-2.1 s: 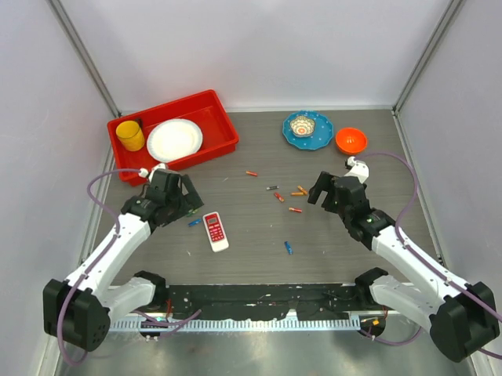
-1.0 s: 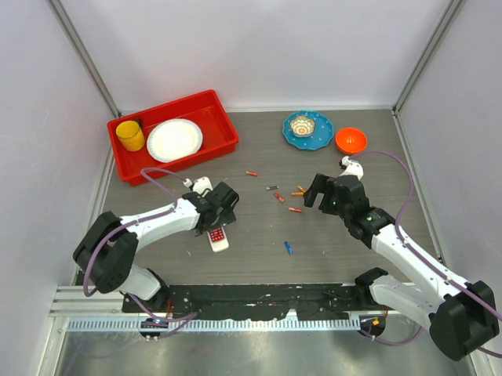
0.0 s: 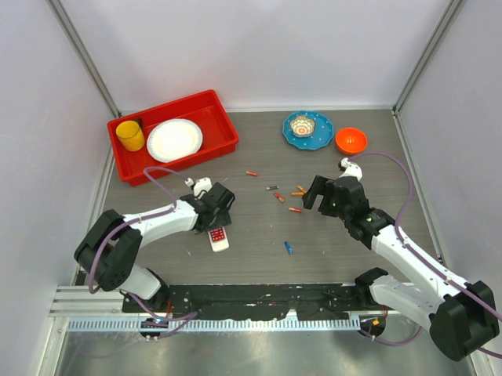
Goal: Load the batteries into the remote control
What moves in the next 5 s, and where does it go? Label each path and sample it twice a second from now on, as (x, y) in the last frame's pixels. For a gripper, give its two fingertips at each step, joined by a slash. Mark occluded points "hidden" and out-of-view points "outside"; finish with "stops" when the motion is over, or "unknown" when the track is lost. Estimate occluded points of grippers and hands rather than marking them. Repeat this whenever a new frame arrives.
white and red remote control: (216, 231) (215, 231) (229, 221) (250, 195) (254, 190) (254, 190) (252, 189) (253, 190) (256, 195) (267, 193) (276, 192)
robot's left gripper: (204, 227)/(223, 221) (206, 226)/(221, 222) (229, 204)/(242, 200) (244, 182)/(250, 182) (252, 182)/(254, 180) (253, 181)/(254, 179) (252, 178)/(251, 178) (252, 178)/(251, 178) (243, 174)/(241, 176) (243, 174)/(261, 171) (250, 188)/(268, 184)
robot's right gripper: (304, 197)/(329, 203) (304, 197)/(329, 203) (304, 194)/(329, 201) (279, 192)/(291, 194) (268, 200)/(273, 198) (254, 206)/(260, 204) (252, 203)/(252, 200) (249, 207)/(249, 206) (254, 212)/(259, 206) (271, 212)/(286, 203) (273, 211)/(288, 202)

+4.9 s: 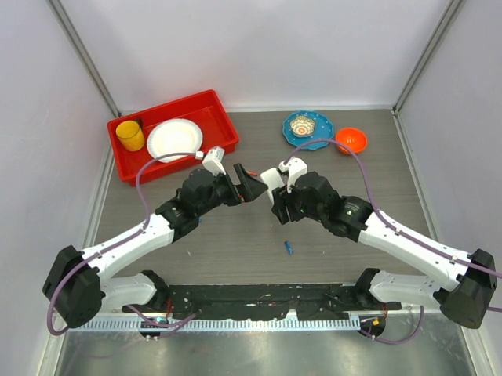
white and red remote control: (276, 192) (271, 193) (267, 193) (267, 193) (265, 193) (256, 191) (246, 189) (238, 187) stops
robot's left gripper: (247, 190)/(267, 185) (263, 185)/(276, 182) (267, 190)/(275, 187) (270, 186)/(272, 185) (268, 186)/(270, 185) (251, 178)/(253, 178) (241, 178)/(244, 178) (239, 176)/(242, 176) stops
robot's right gripper: (274, 210)/(289, 201) (269, 213)/(283, 204) (264, 213)/(278, 204) (263, 213)/(277, 203) (260, 212)/(281, 199) (276, 205)/(297, 203) (253, 198)/(263, 203) (253, 196)/(259, 200) (253, 196)/(258, 200) stops

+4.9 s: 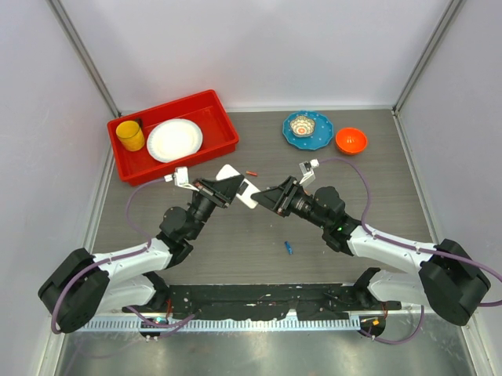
white and red remote control: (238, 186) (238, 187) (239, 188) (240, 188) (240, 189) (240, 188) (239, 188) (238, 188) (233, 183) (224, 183) (219, 189)
white battery cover: (250, 197) (250, 197) (251, 199) (252, 199) (253, 200) (252, 199) (252, 199) (253, 199) (260, 209) (285, 199) (308, 188)
robot's left gripper: (240, 175)/(242, 175) (240, 175)/(242, 175) (240, 176)/(242, 175) (239, 176)/(241, 176) (239, 176)/(241, 176) (238, 176)/(240, 176) (238, 176)/(241, 176) (237, 176)/(239, 176) (231, 171)/(233, 171) (222, 171)/(224, 170) (216, 177)/(218, 176)
robot's right gripper: (252, 196)/(255, 198) (252, 197)/(255, 199) (254, 199)/(257, 201) (255, 200)/(257, 201) (255, 201)/(257, 202) (254, 204)/(257, 206) (255, 204)/(257, 205) (255, 203)/(256, 204) (259, 212)/(259, 212) (277, 202)/(277, 202) (307, 188)/(307, 189)

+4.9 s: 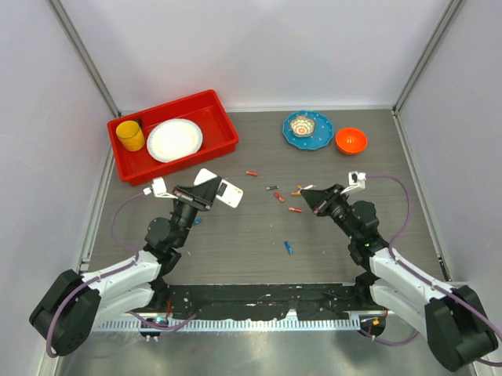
white and red remote control: (219, 188) (217, 193) (217, 194) (218, 195) (218, 195) (220, 197) (221, 202) (228, 217) (233, 220) (231, 221) (229, 223)
white battery cover: (306, 188) (325, 189) (322, 198) (320, 200) (318, 205) stops
robot's left gripper: (217, 176)/(218, 176) (215, 181)/(216, 180) (216, 182)/(217, 182) (217, 183)/(218, 183) (217, 183)/(218, 183) (218, 184)/(219, 184) (223, 190)/(224, 190) (230, 207)/(231, 206) (240, 209)/(241, 208) (238, 208)/(238, 208) (234, 211)/(234, 211)
robot's right gripper: (303, 190)/(303, 190) (322, 189)/(323, 189) (321, 198)/(321, 198) (319, 197)/(319, 197) (318, 202)/(319, 204) (314, 174)/(319, 177) (303, 192)/(321, 193) (297, 192)/(320, 191) (292, 196)/(314, 194) (279, 197)/(297, 193) (266, 189)/(286, 184)

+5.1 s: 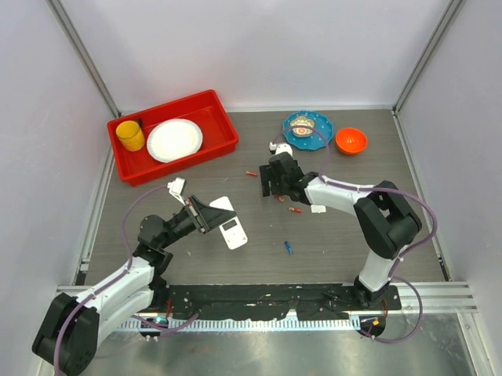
robot's right gripper: (265, 189)/(285, 185) (264, 190)/(285, 188) (266, 189)/(284, 185) (268, 189)/(280, 181) (266, 190)/(275, 183) (266, 188)/(272, 185) (265, 189)/(274, 184) (268, 188)/(272, 185) (276, 183)/(282, 180) (277, 183)/(284, 181) (280, 186)/(286, 184)

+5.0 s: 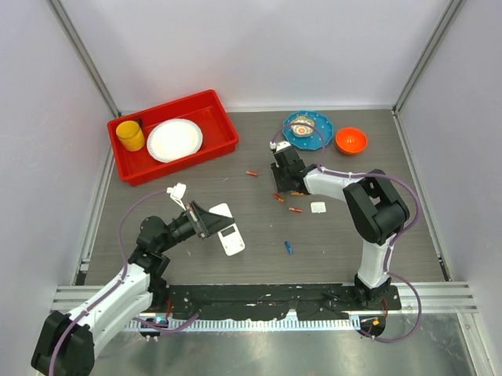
white and red remote control: (227, 230) (227, 230) (227, 230) (229, 227) (236, 217) (243, 207) (245, 208) (246, 216) stops
robot's left gripper: (232, 218)/(233, 218) (232, 218)/(232, 218) (232, 218)/(232, 218) (233, 218)/(234, 218) (241, 199)/(242, 198) (252, 195)/(252, 194) (255, 200)/(255, 198) (255, 211)/(256, 210) (257, 215)/(257, 214) (258, 210)/(258, 210) (258, 210)/(259, 209)
robot's right gripper: (280, 186)/(286, 184) (280, 186)/(286, 184) (279, 184)/(285, 183) (282, 185)/(283, 185) (279, 170)/(279, 169) (278, 203)/(279, 202) (259, 220)/(259, 219) (242, 230)/(242, 229) (235, 228)/(235, 227) (239, 232)/(239, 231) (238, 234)/(238, 233)

